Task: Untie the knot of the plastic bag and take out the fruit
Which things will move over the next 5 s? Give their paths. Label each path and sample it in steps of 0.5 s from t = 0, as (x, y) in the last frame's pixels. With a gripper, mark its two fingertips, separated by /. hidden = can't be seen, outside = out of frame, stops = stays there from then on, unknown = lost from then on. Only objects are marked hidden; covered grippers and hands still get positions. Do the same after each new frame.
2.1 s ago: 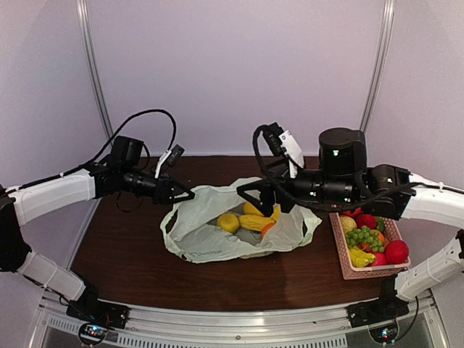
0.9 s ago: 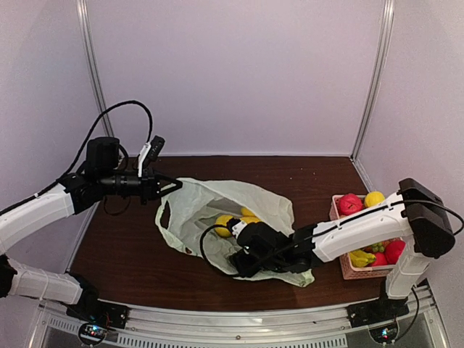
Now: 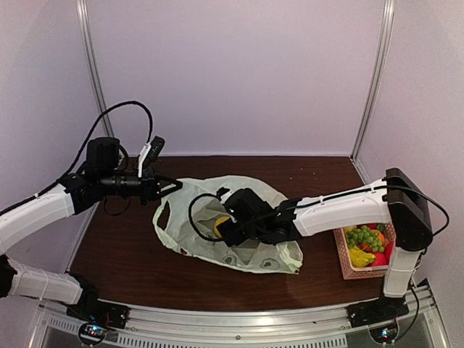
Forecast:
round yellow lemon: (225, 227) (221, 227) (216, 217) (212, 207) (218, 198) (266, 168) (326, 179) (368, 207) (385, 221) stops
robot's right gripper: (221, 230)/(242, 216) (215, 229)/(239, 216) (216, 226)/(232, 218) (209, 215)/(226, 206) (209, 205)/(225, 194) (265, 157)/(284, 152) (325, 183)/(342, 184) (364, 197)/(379, 202) (381, 208)/(396, 216) (379, 207)/(398, 218) (378, 201)/(400, 213)

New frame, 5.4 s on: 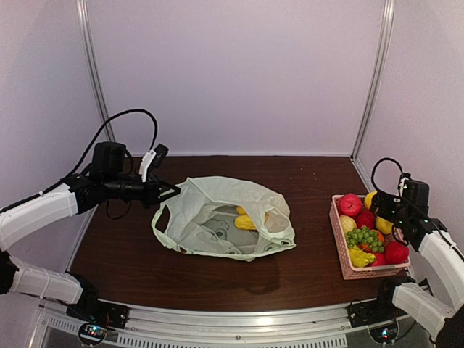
pale green plastic bag: (224, 217) (224, 217) (224, 217) (224, 217) (223, 219) (221, 221) (233, 237) stops
smooth yellow mango: (249, 212) (249, 212) (249, 212) (249, 212) (249, 212) (247, 212) (239, 219) stops
long ridged yellow fruit: (251, 222) (251, 222) (251, 222) (251, 222) (250, 222) (249, 223) (246, 229) stops
robot's left gripper: (179, 191)/(179, 191) (179, 190)/(179, 190) (179, 190)/(179, 190) (179, 190)/(179, 190) (178, 189)/(178, 189) (174, 192)/(174, 192) (180, 228)/(180, 231) (179, 166)/(197, 183) (219, 188)/(232, 211) (221, 206)/(221, 206) (222, 201)/(223, 201)
robot's right gripper: (373, 197)/(395, 208) (347, 181)/(367, 185) (325, 173)/(339, 169) (268, 195)/(287, 179) (254, 235)/(271, 215) (266, 209)/(266, 209) (285, 173)/(285, 173) (292, 170)/(293, 170) (294, 172)/(295, 172) (293, 173)/(298, 172) (276, 174)/(298, 163)

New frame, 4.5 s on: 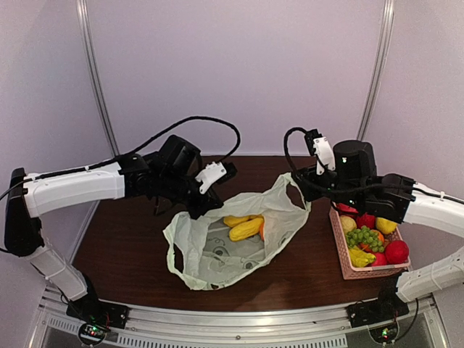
pale green plastic bag: (233, 236) (234, 240) (235, 244) (232, 242) (233, 235) (244, 224) (245, 222) (250, 220) (248, 218) (256, 212) (261, 208)
orange: (268, 230) (267, 233) (266, 236) hidden hidden (272, 224) hidden (265, 211) (245, 210) (268, 204) (285, 203)
smooth yellow mango: (239, 220) (239, 220) (239, 220) (239, 220) (237, 219) (238, 219) (244, 217) (248, 209) hidden hidden hidden
robot's left gripper: (221, 205)/(221, 205) (222, 201)/(222, 201) (220, 200)/(220, 200) (220, 199)/(220, 199) (219, 198)/(219, 198) (219, 199)/(219, 199) (219, 199)/(219, 199) (220, 200)/(220, 200) (220, 201)/(220, 201) (211, 193)/(211, 193) (194, 176)/(194, 176)
robot's right gripper: (292, 173)/(299, 172) (274, 175)/(295, 163) (225, 220)/(241, 206) (231, 233)/(248, 224) (245, 226)/(264, 218) (258, 217)/(282, 208) (265, 215)/(283, 209) (260, 212)/(277, 206) (238, 205)/(250, 199) (258, 190)/(270, 184) (280, 198)/(293, 193)

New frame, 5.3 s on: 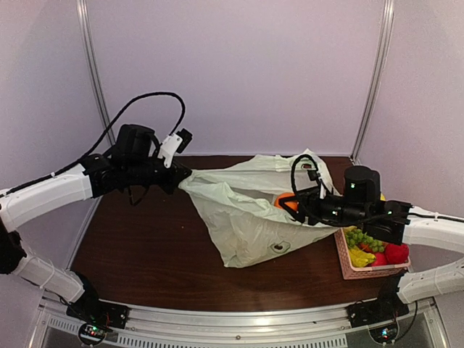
pale green plastic bag: (261, 207) (247, 205) (225, 214) (221, 220) (220, 223) (225, 228) (238, 233) (232, 225) (228, 220) stops
orange: (287, 204) (246, 205) (210, 214) (211, 221) (215, 230) (226, 227) (256, 205) hidden hidden hidden hidden
robot's left gripper: (189, 172)/(189, 172) (190, 173)/(190, 173) (196, 178)/(199, 181) (185, 153)/(195, 178) (211, 166)/(211, 168) (211, 150)/(211, 150) (186, 163)/(186, 163) (160, 154)/(160, 154) (175, 155)/(175, 155) stops
robot's right gripper: (281, 200)/(294, 195) (249, 200)/(259, 191) (201, 209)/(210, 197) (205, 218)/(213, 208) (202, 222)/(210, 212) (210, 236)/(218, 224) (247, 201)/(258, 187) (270, 198)/(284, 187) (254, 192)/(271, 181) (229, 193)/(252, 177) (249, 244)/(256, 238)

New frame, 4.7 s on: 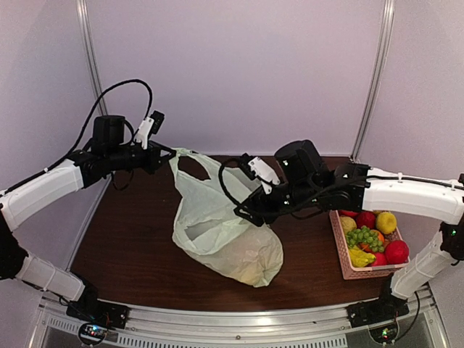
pale green plastic bag: (228, 220) (222, 220) (224, 221) (224, 223) (224, 225) (227, 233) (227, 231) stops
smooth yellow mango: hidden (228, 236) hidden hidden (224, 237) (232, 243) (225, 247) hidden hidden (228, 241) (228, 234)
robot's left gripper: (175, 153)/(175, 153) (170, 152)/(170, 152) (168, 150)/(168, 150) (169, 151)/(169, 151) (168, 151)/(168, 151) (163, 154)/(163, 154) (176, 157)/(176, 157) (177, 157)/(177, 157) (177, 158)/(177, 158) (177, 159)/(177, 159) (172, 157)/(172, 157)
robot's right gripper: (235, 212)/(249, 200) (263, 260)/(263, 260) (251, 226)/(267, 213) (230, 219)/(244, 211) (233, 246)/(249, 233) (254, 282)/(268, 268) (224, 239)/(244, 226) (217, 242)/(238, 228) (219, 241)/(235, 232) (222, 230)/(238, 221) (217, 226)/(231, 217)

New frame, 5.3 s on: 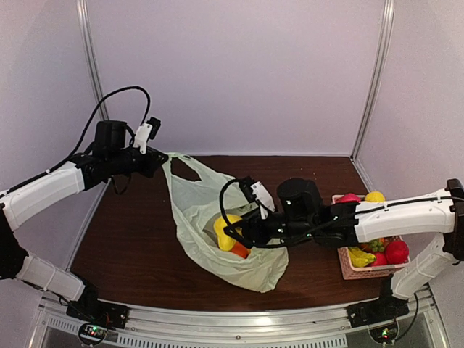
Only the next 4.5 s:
smooth yellow mango: (228, 231) (286, 198) (341, 199) (355, 213) (355, 220) stops
robot's right gripper: (226, 229)/(239, 220) (285, 182)/(301, 180) (349, 203)/(365, 208) (358, 211)/(374, 216) (353, 214)/(370, 219) (351, 215)/(376, 222) (336, 193)/(359, 198) (234, 213)/(252, 203) (218, 244)/(236, 232) (227, 257)/(247, 242)

